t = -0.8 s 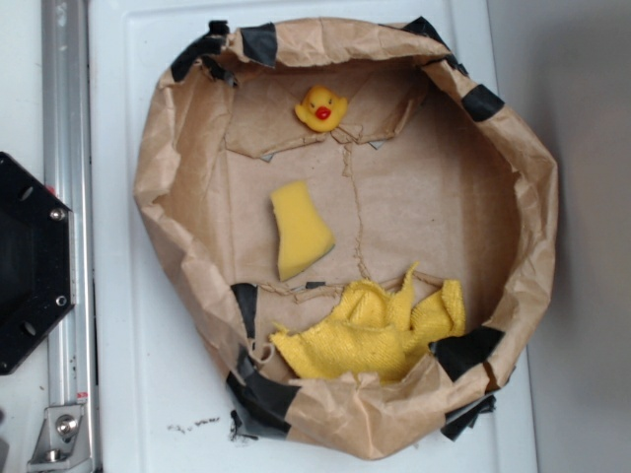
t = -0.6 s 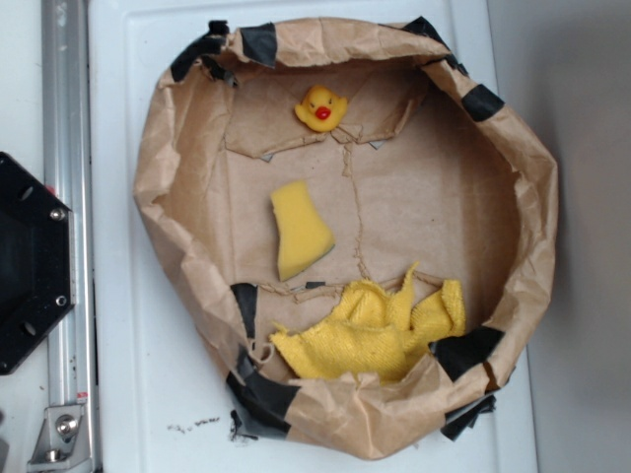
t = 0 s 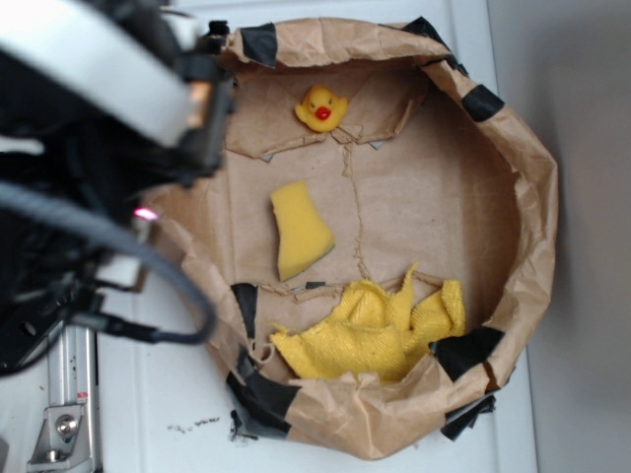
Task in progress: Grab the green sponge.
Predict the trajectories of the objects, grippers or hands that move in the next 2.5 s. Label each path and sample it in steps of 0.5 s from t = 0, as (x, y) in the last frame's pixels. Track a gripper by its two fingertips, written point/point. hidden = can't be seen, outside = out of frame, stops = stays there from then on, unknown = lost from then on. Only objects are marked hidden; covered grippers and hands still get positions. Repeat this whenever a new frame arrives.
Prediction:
yellow sponge with green backing: (301, 230) (301, 230) (301, 230) (301, 230) (334, 190) (368, 151)
black robot gripper: (141, 254)/(204, 123) (276, 200)/(342, 154) (282, 214)/(343, 190) (282, 227)/(318, 214) (318, 188)/(349, 177) (351, 149)/(384, 137)

